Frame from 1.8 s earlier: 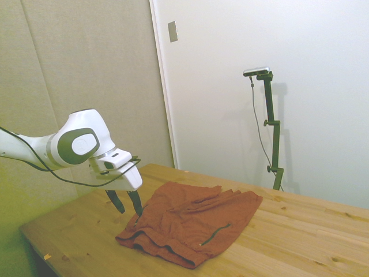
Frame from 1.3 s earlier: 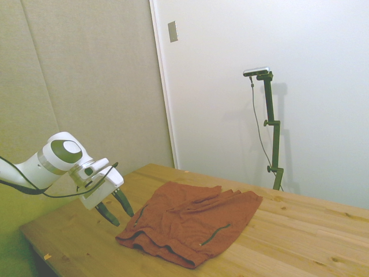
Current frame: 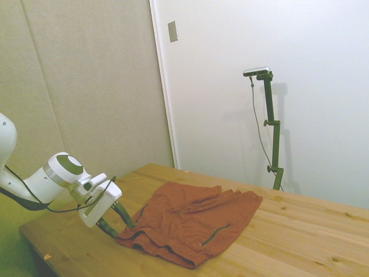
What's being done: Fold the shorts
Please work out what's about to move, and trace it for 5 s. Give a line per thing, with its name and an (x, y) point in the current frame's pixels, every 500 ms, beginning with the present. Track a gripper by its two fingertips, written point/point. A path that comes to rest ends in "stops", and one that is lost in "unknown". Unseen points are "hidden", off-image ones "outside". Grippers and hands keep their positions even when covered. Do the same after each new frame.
gripper: (131, 226)/(120, 238) (130, 232)/(122, 239) (127, 234)/(124, 236) (121, 212)/(121, 212) (130, 195)/(130, 195) (144, 201)/(144, 201) (170, 245)/(170, 245) (181, 251)/(179, 248) (187, 228)/(177, 223) (164, 198)/(150, 204) (152, 190)/(141, 201)

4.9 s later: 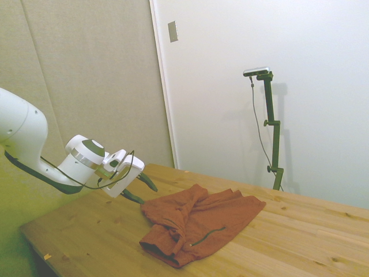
gripper: (155, 190)/(144, 201) (148, 192)/(137, 204) (155, 194)/(144, 205) (165, 194)/(154, 204) (165, 195)/(155, 203) (161, 195)/(156, 199) (158, 199)/(157, 200) (159, 196)/(159, 196) (173, 181)/(173, 181) (202, 174)/(202, 174) (230, 179)/(230, 179)

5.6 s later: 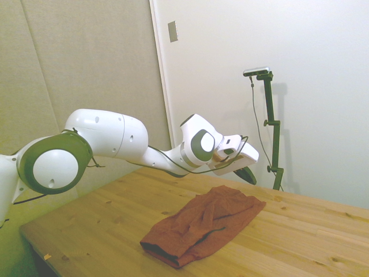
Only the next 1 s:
gripper: (256, 182)/(256, 182) (242, 178)/(237, 178) (183, 177)/(170, 174)

